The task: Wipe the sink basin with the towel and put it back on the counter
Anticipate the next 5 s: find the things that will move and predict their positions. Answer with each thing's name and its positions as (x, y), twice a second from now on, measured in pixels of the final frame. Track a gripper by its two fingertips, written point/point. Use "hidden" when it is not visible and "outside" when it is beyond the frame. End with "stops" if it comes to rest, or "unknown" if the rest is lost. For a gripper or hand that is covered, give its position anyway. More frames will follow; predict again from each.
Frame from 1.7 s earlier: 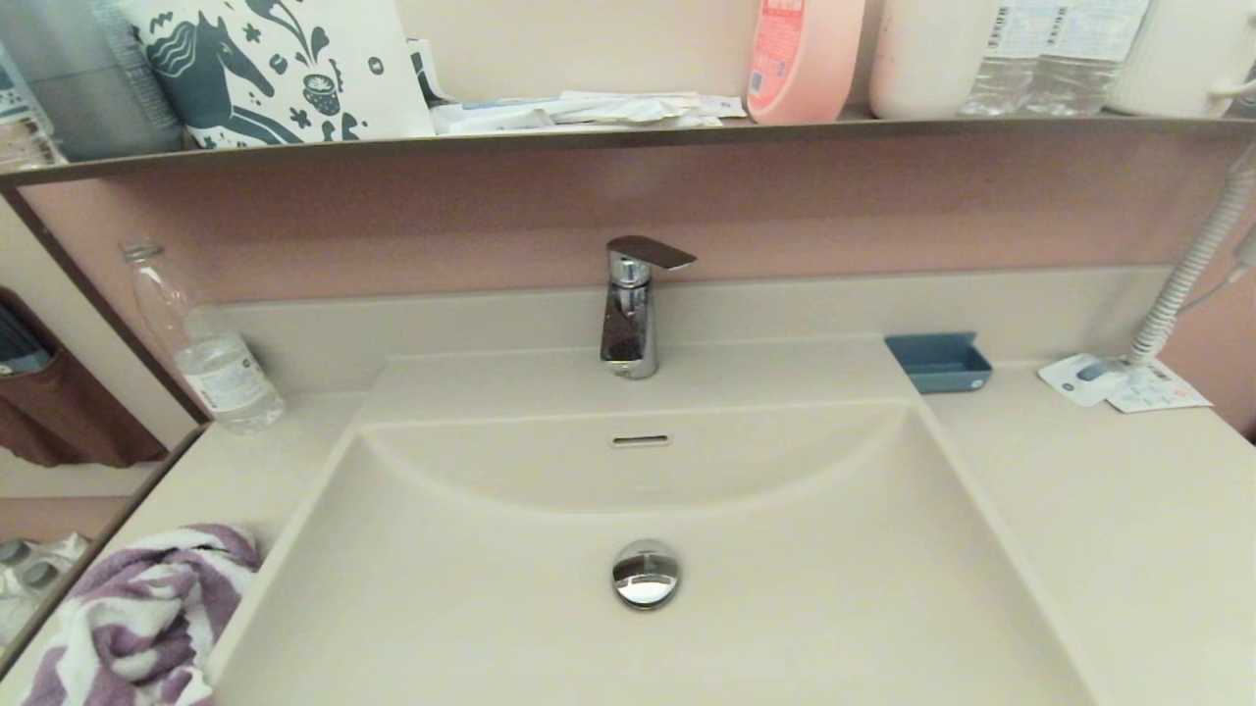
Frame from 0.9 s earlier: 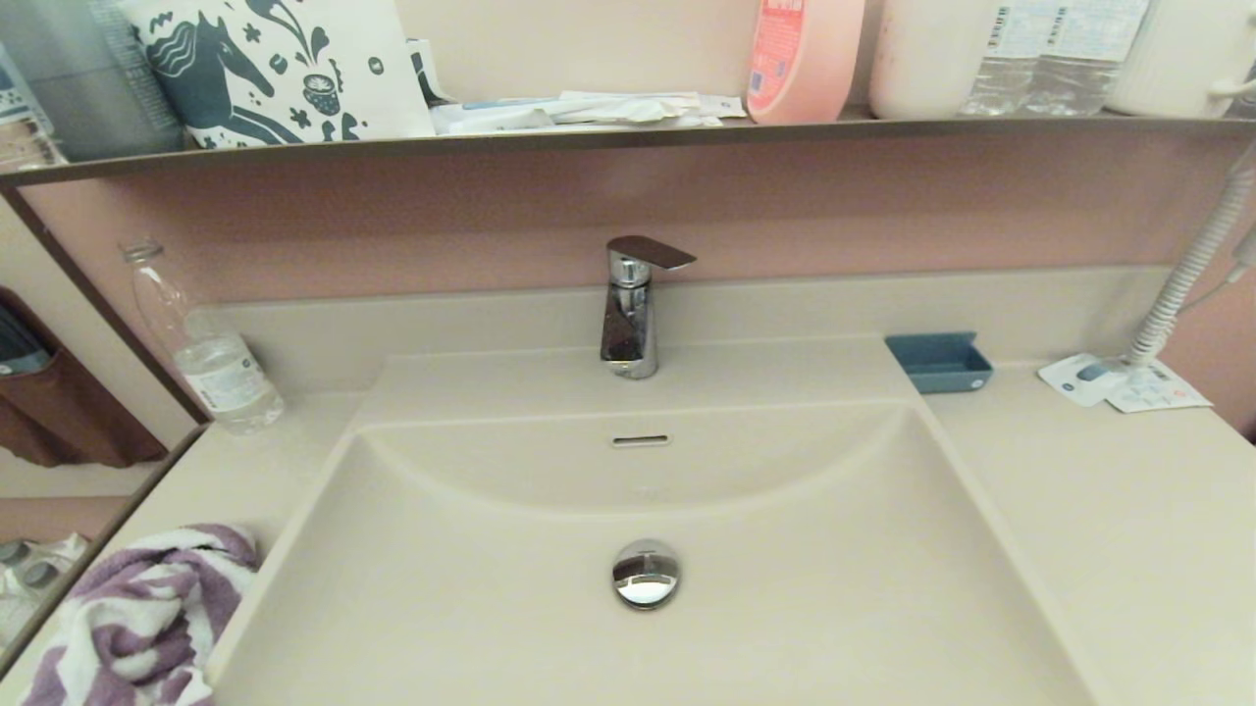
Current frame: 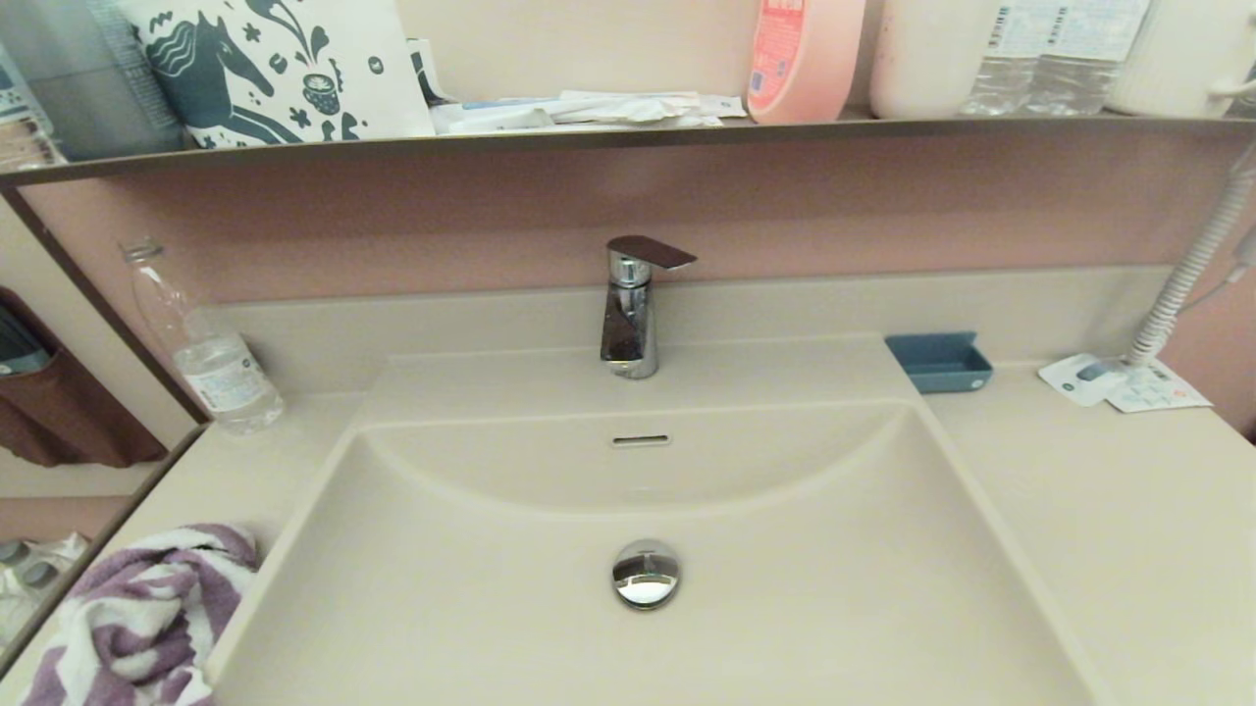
robot's right gripper: outside (915, 309)/(917, 309) (730, 291)/(731, 291) (675, 270)/(676, 270) (646, 250)/(647, 249) (650, 219)/(652, 218) (673, 250)/(674, 250) (689, 217)/(690, 217) (666, 175)/(668, 175) (663, 187)/(665, 186) (667, 203)/(669, 202)

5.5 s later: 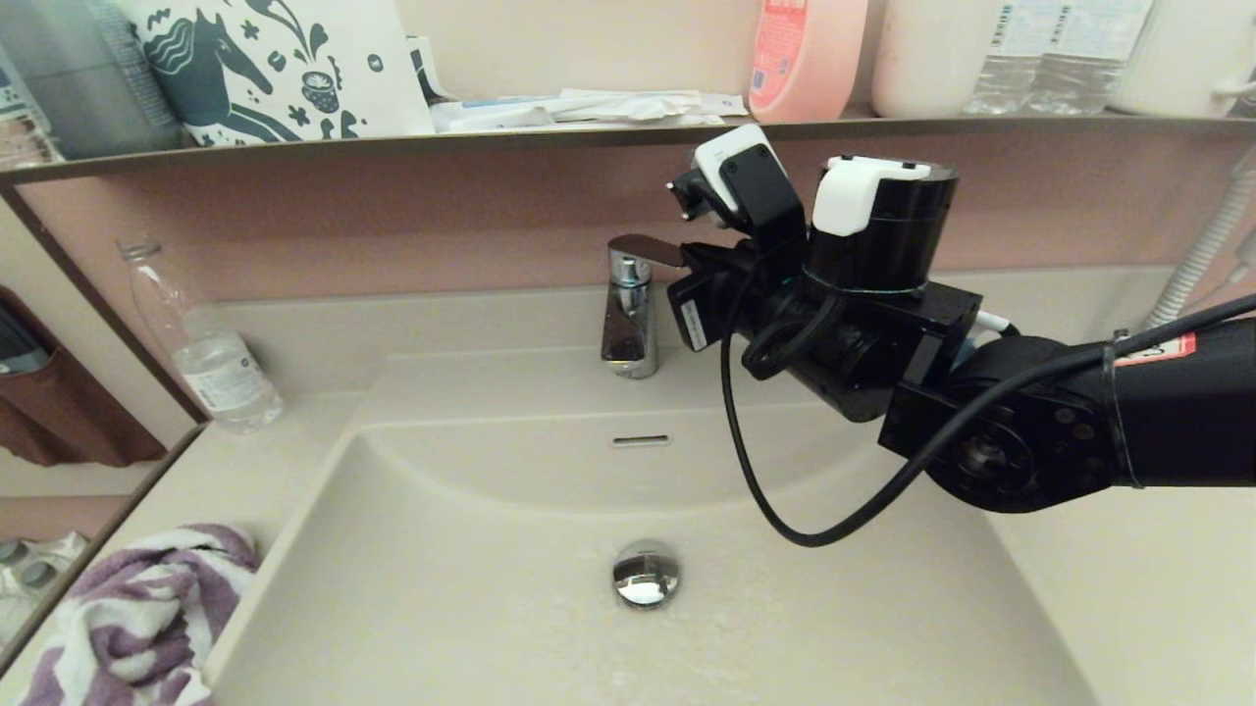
robot's right gripper: (681, 250)/(682, 250) (733, 235)/(735, 235) (1052, 250)/(1054, 250) outside outside outside outside outside stops

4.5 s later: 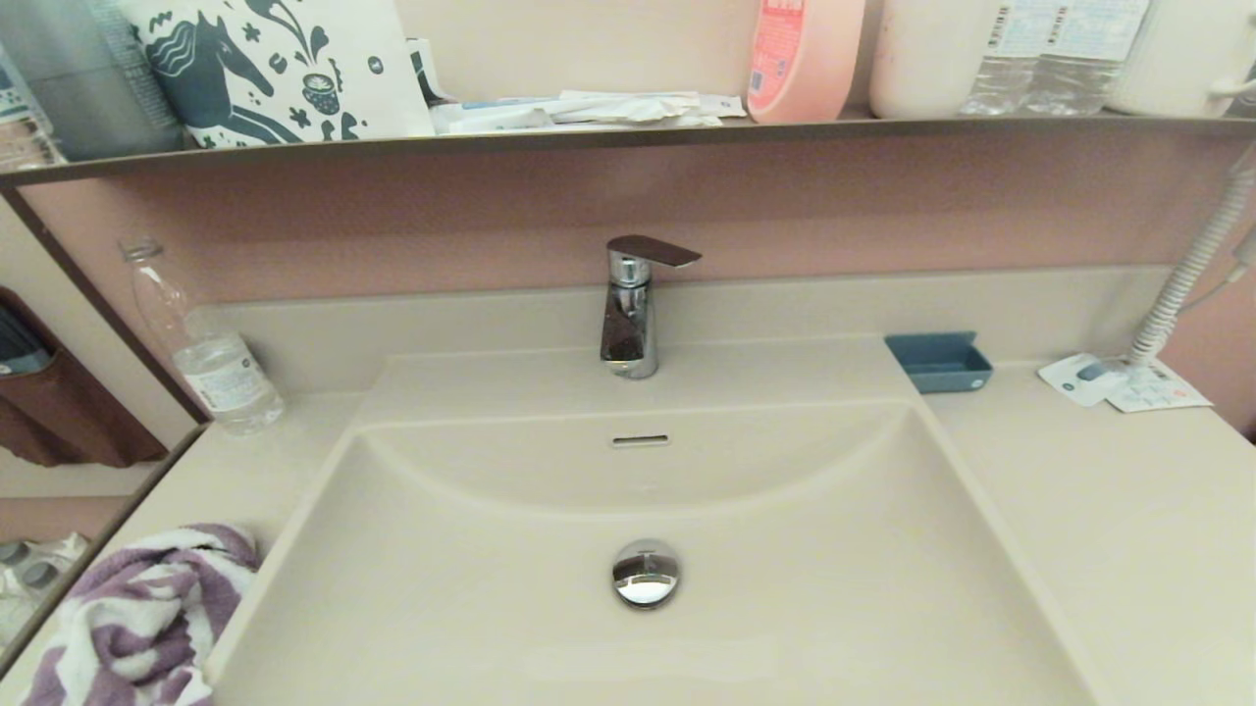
robot's left gripper: outside outside outside outside outside (74, 669)/(125, 669) (40, 621)/(154, 624) (43, 665)/(164, 663) (96, 655)/(208, 650) (146, 649)/(203, 642) (151, 603)/(157, 601)

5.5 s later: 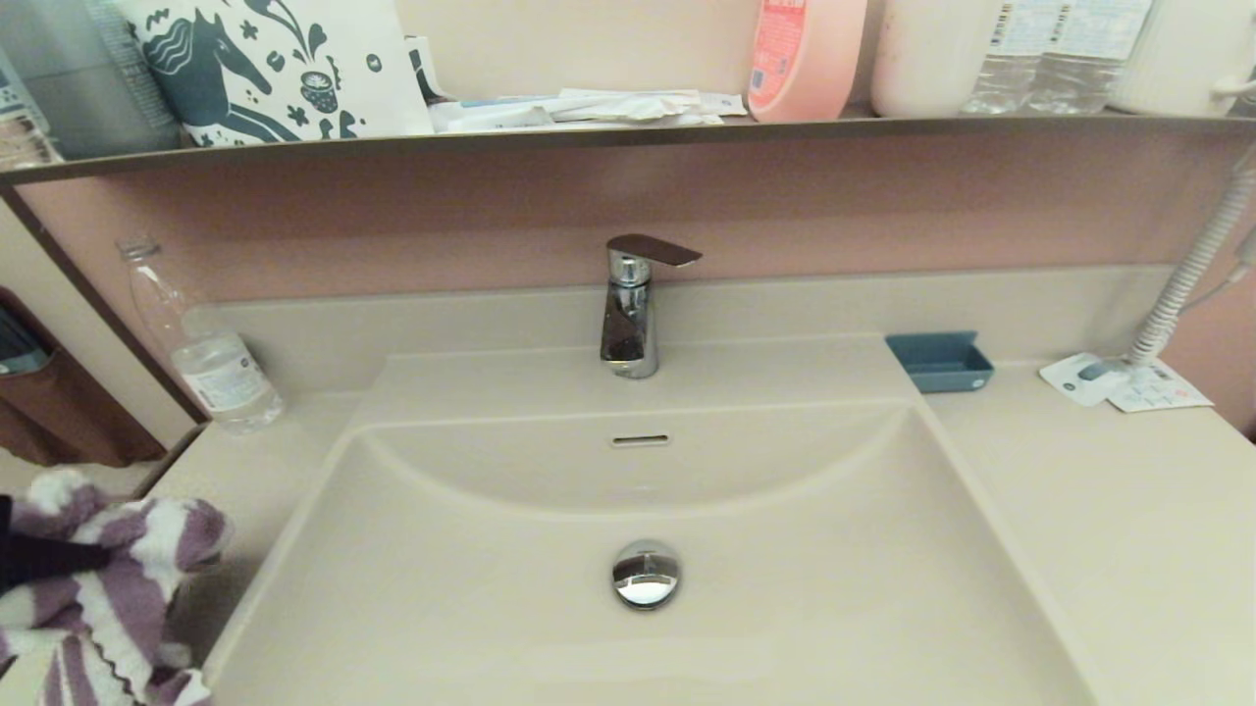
purple and white striped towel: (106, 594) (102, 537) (102, 448) (137, 390) (190, 373) (283, 454) (367, 549) (437, 578) (490, 585) (531, 582) (568, 576)
robot's left gripper: (83, 566)/(91, 564) outside outside outside (25, 166)/(27, 158) (262, 362)/(268, 359) (341, 513)/(349, 512) (460, 514)/(467, 514) (540, 536)/(546, 536) (591, 511)/(597, 511) (638, 516)/(644, 516)

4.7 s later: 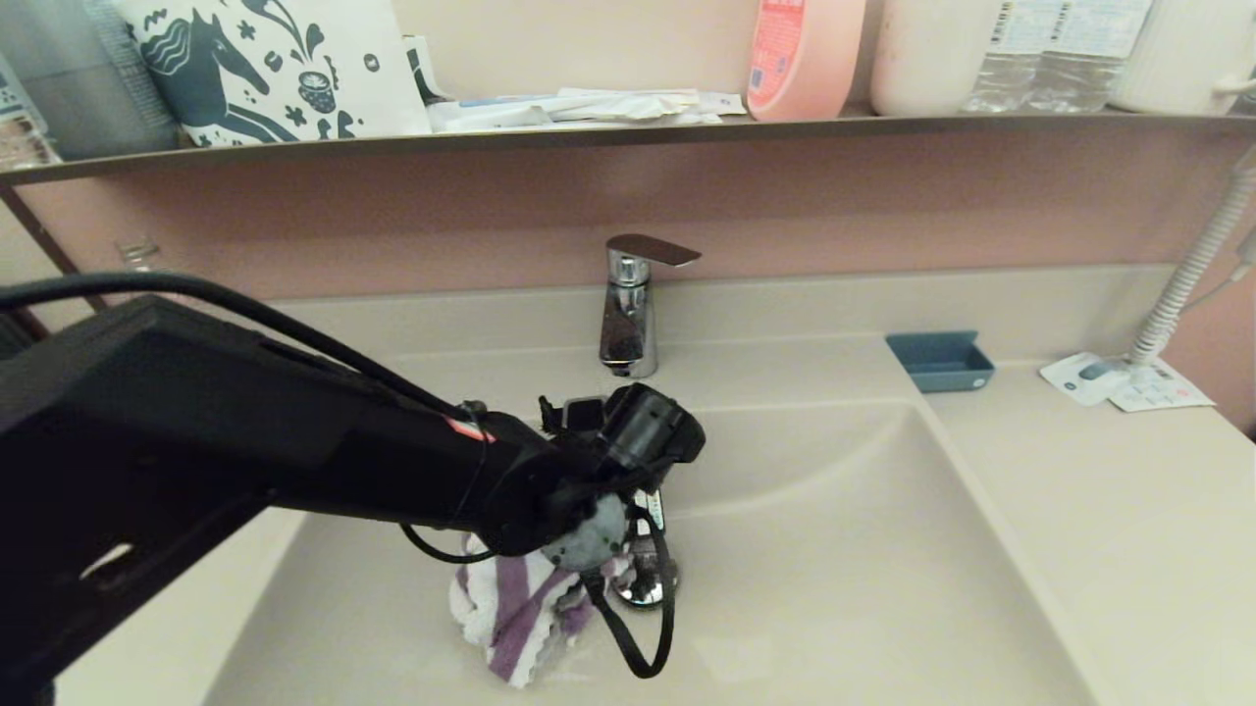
purple and white striped towel: (544, 578) (580, 575) (641, 569) (681, 575) (634, 619) (602, 595) (571, 572) (550, 550) (624, 548) (688, 552) (694, 577)
robot's left gripper: (605, 511)/(610, 510) (657, 516)/(662, 516) (719, 503)/(724, 503) (772, 559)/(778, 560) (696, 654)/(703, 654) (559, 672)/(566, 672) (438, 619)/(444, 619) (531, 532)/(536, 532) (621, 523)/(626, 524) (709, 527)/(714, 528) (762, 586)/(768, 587)

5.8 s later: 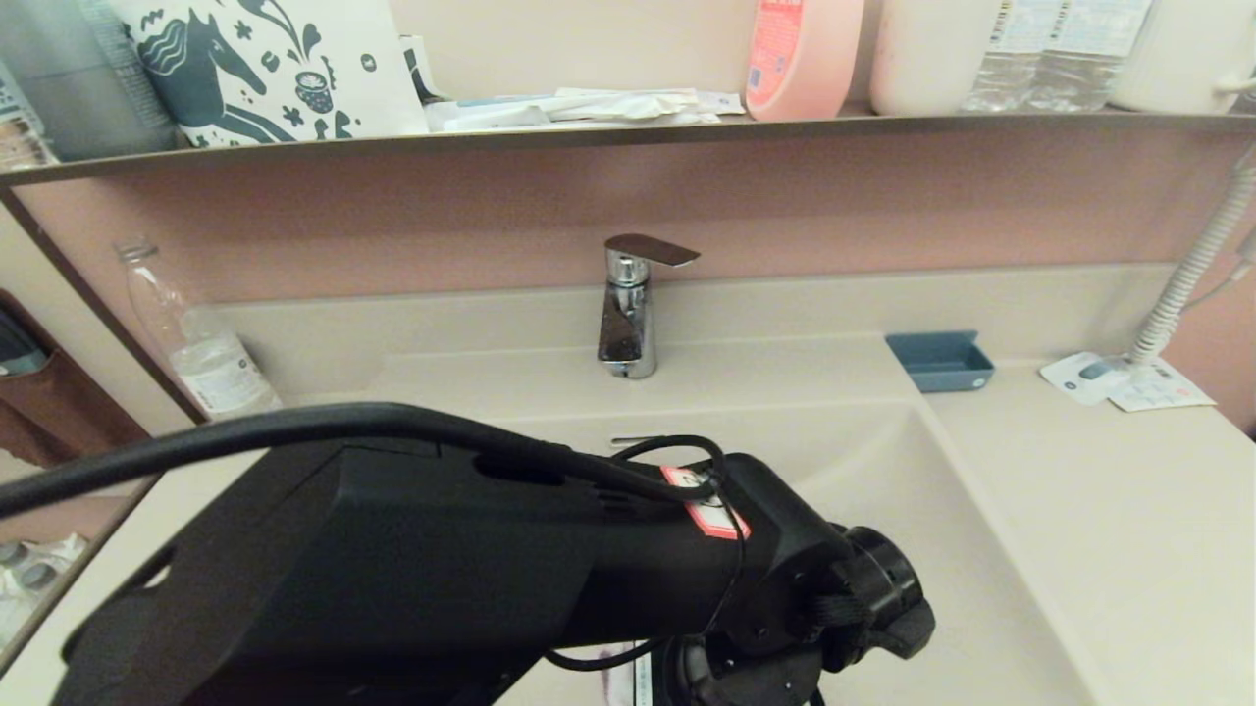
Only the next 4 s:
purple and white striped towel: (703, 616) (647, 620) (624, 651) (679, 659) (787, 645) (798, 629) (782, 616) (729, 615) (701, 622)
robot's left gripper: (687, 684)/(694, 684) outside outside outside (899, 657)/(908, 658) (945, 670)/(954, 671) outside (735, 677)/(740, 678) (651, 654)/(657, 654)

